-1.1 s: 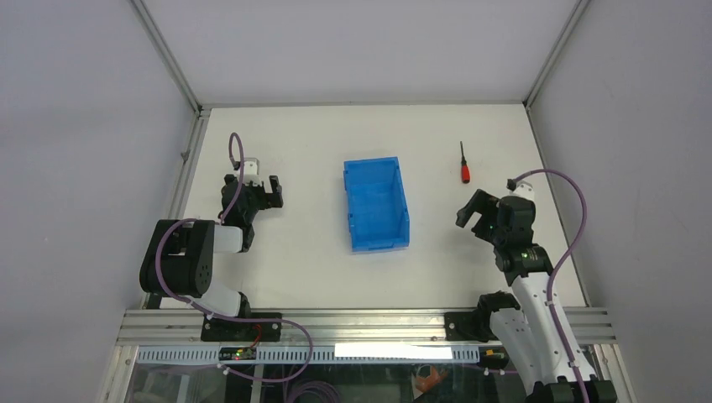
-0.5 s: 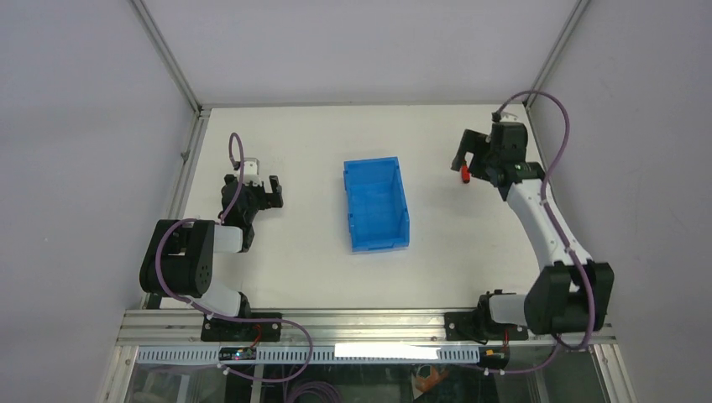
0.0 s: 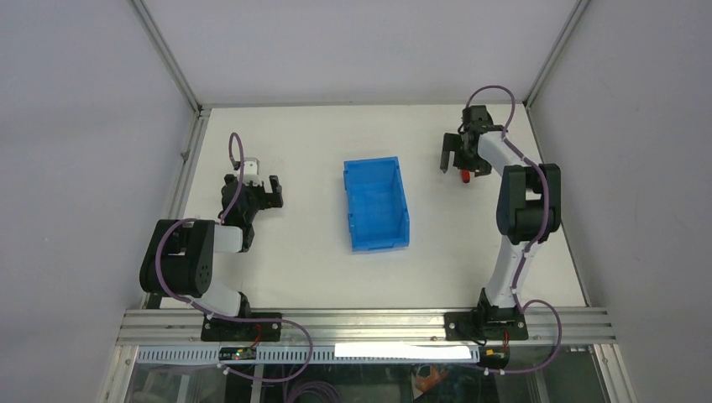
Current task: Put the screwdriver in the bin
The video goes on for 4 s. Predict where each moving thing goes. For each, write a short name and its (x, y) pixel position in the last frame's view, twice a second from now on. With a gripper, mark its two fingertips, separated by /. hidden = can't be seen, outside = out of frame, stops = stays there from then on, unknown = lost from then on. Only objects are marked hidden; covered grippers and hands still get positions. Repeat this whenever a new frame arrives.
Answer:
red-handled screwdriver: (464, 164) (464, 164) (471, 156) hidden hidden (377, 211) stops
robot's right gripper: (446, 170)/(475, 174) (463, 174)/(467, 174) (474, 159)/(478, 160) (404, 169)/(409, 168) (377, 201)/(382, 201) (375, 223)/(382, 222) (370, 214)/(383, 213) (408, 155)/(444, 159) (480, 166)/(514, 178)

